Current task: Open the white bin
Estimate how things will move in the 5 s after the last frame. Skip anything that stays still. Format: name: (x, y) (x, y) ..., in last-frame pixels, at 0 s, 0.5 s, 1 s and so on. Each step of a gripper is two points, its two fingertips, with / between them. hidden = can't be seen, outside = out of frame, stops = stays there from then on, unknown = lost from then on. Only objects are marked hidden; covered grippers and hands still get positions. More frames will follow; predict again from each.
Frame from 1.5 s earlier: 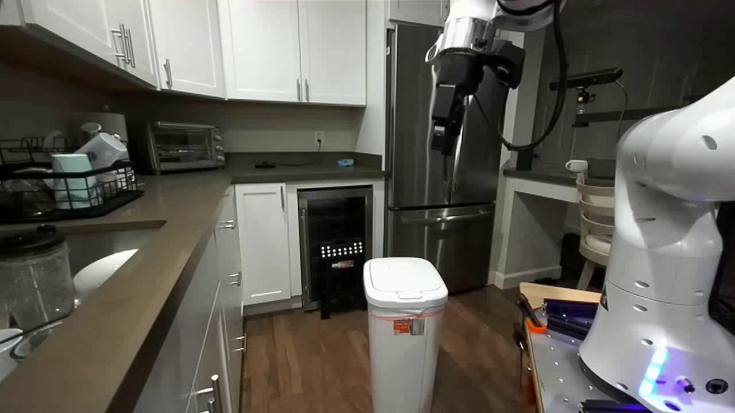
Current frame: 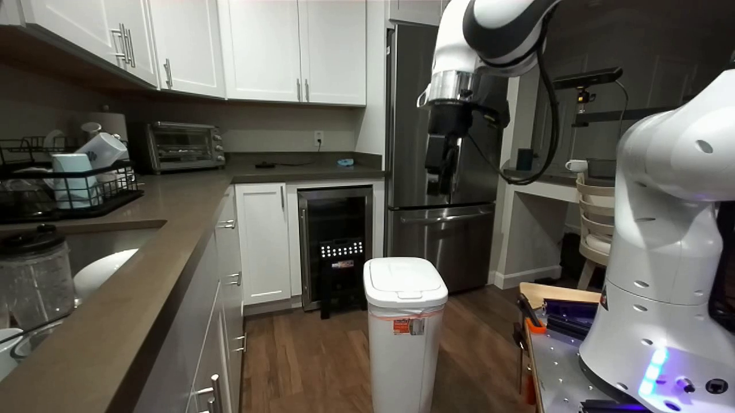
white bin lid: (403, 274) (403, 274) (403, 274) (403, 274) (403, 274) (403, 274) (403, 274) (403, 272) (402, 268) (400, 254) (399, 239)
robot gripper: (432, 195)/(444, 196) (418, 237)/(434, 227) (407, 256)/(424, 244) (402, 269)/(421, 259) (399, 282)/(418, 274) (392, 284)/(414, 281) (391, 293)/(411, 289) (392, 301)/(411, 295) (393, 309)/(411, 301) (389, 278)/(391, 270) (386, 248)/(371, 239)

